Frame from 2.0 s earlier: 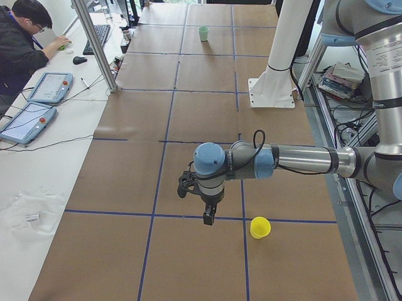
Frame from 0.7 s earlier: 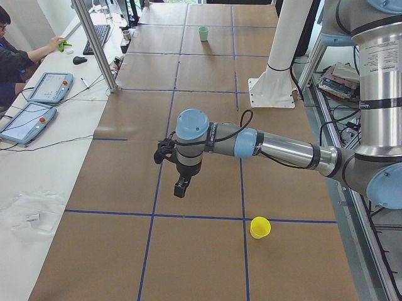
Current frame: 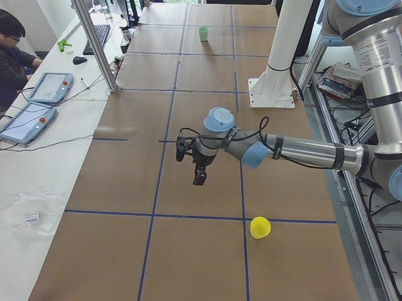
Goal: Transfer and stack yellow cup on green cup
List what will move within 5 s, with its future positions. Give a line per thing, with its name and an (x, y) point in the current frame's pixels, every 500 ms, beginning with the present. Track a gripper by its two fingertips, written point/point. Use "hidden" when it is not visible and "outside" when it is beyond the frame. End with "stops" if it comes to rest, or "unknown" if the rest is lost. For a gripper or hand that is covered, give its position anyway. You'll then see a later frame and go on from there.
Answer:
yellow cup: (260, 228) (260, 228) (260, 228) (260, 228) (260, 228) (260, 228) (260, 228) (261, 229) (263, 231) (262, 238) (262, 246)
robot's left gripper: (195, 184)/(195, 165) (200, 186)/(193, 170) (213, 196)/(198, 184) (232, 200)/(213, 194) (253, 200)/(233, 196) (267, 206)/(247, 202) (268, 218)/(248, 214) (269, 232)/(249, 227) (270, 240)/(250, 236) (268, 247)/(253, 243) (267, 258)/(251, 254)

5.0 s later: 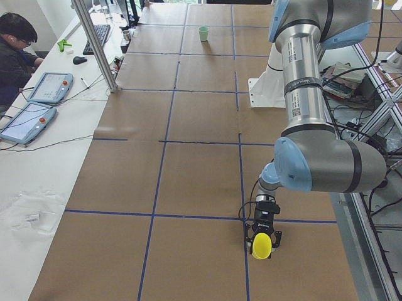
yellow cup: (262, 246) (237, 249) (209, 250) (167, 210) (138, 166) (132, 112) (140, 84) (154, 68) (166, 56) (169, 58) (171, 59)
robot's left gripper: (267, 258)/(251, 254) (243, 263)/(226, 257) (214, 263)/(198, 256) (173, 239)/(160, 229) (131, 178)/(125, 166) (122, 119)/(123, 109) (142, 85)/(144, 77) (152, 71)/(154, 64) (161, 62)/(162, 56) (166, 63)/(166, 57) (167, 64)/(168, 58)
robot's right gripper: (213, 3)/outside (213, 4)/outside (214, 4)/outside (213, 4)/outside (213, 4)/outside (213, 4)/outside (212, 3)/outside (204, 4)/(203, 0) (190, 13)/(190, 9) (184, 25)/(185, 21) (177, 34)/(179, 29)

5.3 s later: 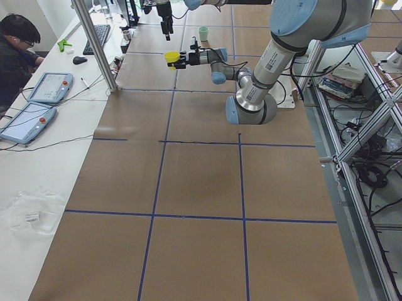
yellow cup: (172, 60) (172, 61) (173, 61) (173, 61) (173, 62) (173, 62) (172, 61) (172, 61) (167, 53) (160, 42) (153, 31)
robot's left gripper: (168, 65)/(169, 59) (168, 65)/(169, 60) (168, 66)/(169, 60) (168, 67)/(169, 61) (168, 67)/(169, 61) (168, 67)/(169, 61) (168, 67)/(169, 61) (168, 67)/(169, 62) (169, 70)/(170, 62) (170, 73)/(171, 65) (164, 73)/(166, 65)
robot's right gripper: (169, 42)/(172, 35) (170, 52)/(173, 44) (174, 57)/(175, 50) (173, 58)/(174, 52) (172, 60)/(172, 54) (173, 61)/(173, 57) (173, 61)/(174, 57) (173, 59)/(173, 58) (170, 54)/(170, 54) (157, 33)/(158, 33) (155, 26)/(155, 26)

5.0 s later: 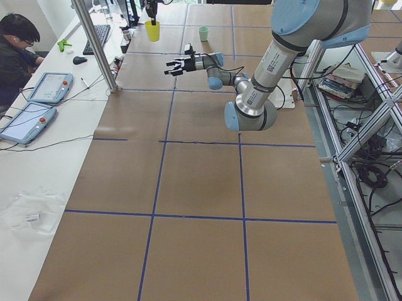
yellow cup: (153, 31) (163, 28) (177, 21) (192, 18) (201, 17) (206, 18) (204, 21) (204, 22) (203, 23) (203, 27) (203, 30)
robot's left gripper: (164, 73)/(166, 65) (147, 70)/(152, 64) (133, 81)/(141, 73) (138, 92)/(145, 83) (155, 103)/(162, 93) (161, 104)/(167, 93) stops
robot's right gripper: (155, 26)/(155, 26) (164, 25)/(164, 24) (177, 18)/(177, 18) (191, 15)/(190, 15) (203, 11)/(203, 11) (204, 15)/(204, 15) (203, 19)/(203, 19) (202, 20)/(202, 20) (201, 21)/(201, 21) (201, 21)/(201, 21) (203, 20)/(201, 17)

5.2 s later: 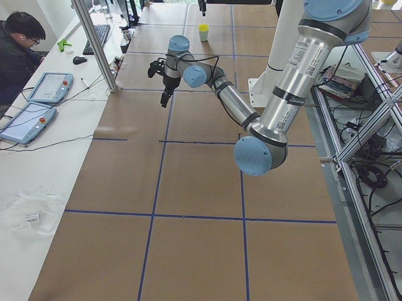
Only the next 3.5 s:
robot's left gripper: (164, 108)/(170, 96) (154, 126)/(165, 115) (153, 165)/(163, 149) (179, 199)/(186, 179) (195, 214)/(201, 193) (197, 216)/(202, 195) stops
robot's right gripper: (204, 17)/(201, 13) (208, 6)/(206, 1) (209, 4)/outside stops

